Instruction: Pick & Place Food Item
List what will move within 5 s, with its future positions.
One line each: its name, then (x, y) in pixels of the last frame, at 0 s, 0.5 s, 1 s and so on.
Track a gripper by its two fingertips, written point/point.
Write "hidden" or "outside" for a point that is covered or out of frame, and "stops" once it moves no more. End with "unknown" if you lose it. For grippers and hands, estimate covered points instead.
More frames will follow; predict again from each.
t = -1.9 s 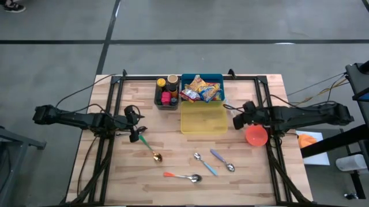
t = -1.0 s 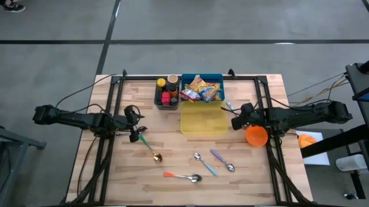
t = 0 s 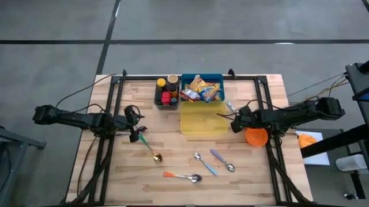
patterned teal-handled spoon: (237, 115) (238, 115) (238, 115) (238, 115) (235, 113) (222, 112) (212, 117) (207, 124) (206, 124) stops
robot's right gripper: (240, 120)/(242, 119) (240, 120)/(241, 120) (240, 120)/(241, 120) (239, 119)/(239, 119) (238, 115)/(239, 115) (229, 111)/(229, 110) (215, 121)/(215, 121) (211, 126)/(211, 126) (208, 127)/(208, 126) (207, 129)/(208, 125) (206, 122)/(208, 117)

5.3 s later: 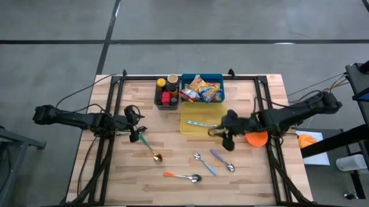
robot's right gripper: (214, 134)/(215, 129) (226, 153)/(227, 148) (227, 159)/(230, 155) (224, 166)/(227, 161) (224, 166)/(226, 161) (225, 164)/(227, 160) stops

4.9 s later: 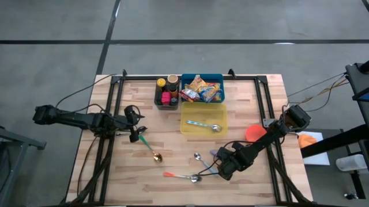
purple-handled spoon: (223, 160) (223, 160) (223, 160) (223, 160) (223, 157) (218, 137) (212, 125) (206, 125) stops
robot's right gripper: (226, 162)/(227, 161) (226, 162)/(227, 161) (226, 162)/(227, 161) (226, 162)/(226, 161) (226, 159)/(227, 159) (219, 137)/(220, 137) (210, 121)/(211, 120) (209, 126)/(209, 126) (207, 128)/(208, 127) (206, 128)/(207, 124) (204, 126)/(205, 122)

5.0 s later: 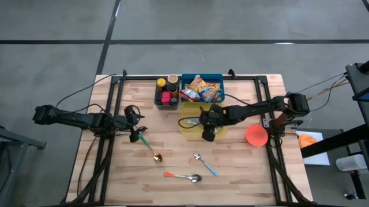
robot's right gripper: (204, 126)/(205, 122) (199, 136)/(201, 132) (203, 154)/(206, 150) (202, 161)/(205, 157) (201, 166)/(203, 161) (201, 167)/(203, 163) (201, 166)/(203, 161) stops

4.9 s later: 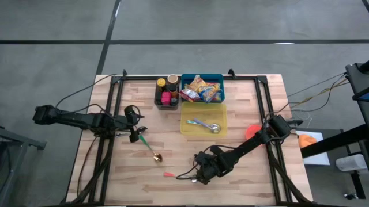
light-blue-handled spoon: (206, 164) (205, 165) (205, 165) (205, 158) (205, 134) (203, 121) (201, 125) (199, 129) stops
robot's right gripper: (202, 164)/(203, 163) (202, 164)/(203, 163) (202, 164)/(203, 163) (203, 157)/(203, 157) (202, 130)/(202, 129) (199, 118)/(199, 117) (199, 125)/(199, 124) (198, 125)/(199, 123) (197, 127)/(199, 121) (192, 138)/(193, 131) (190, 162)/(191, 155)

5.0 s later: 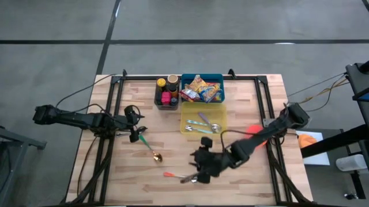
orange-handled spoon: (182, 177) (182, 177) (182, 177) (182, 177) (182, 177) (182, 177) (182, 178) (183, 177) (188, 167) (199, 144) (204, 130)
robot's right gripper: (190, 162)/(191, 155) (185, 180)/(186, 172) (185, 186)/(186, 179) (186, 183)/(187, 176) (186, 183)/(187, 176) (187, 182)/(188, 176) (187, 179)/(187, 179) (187, 179)/(187, 179) (192, 170)/(192, 170) (206, 143)/(206, 143) (207, 124)/(207, 124)

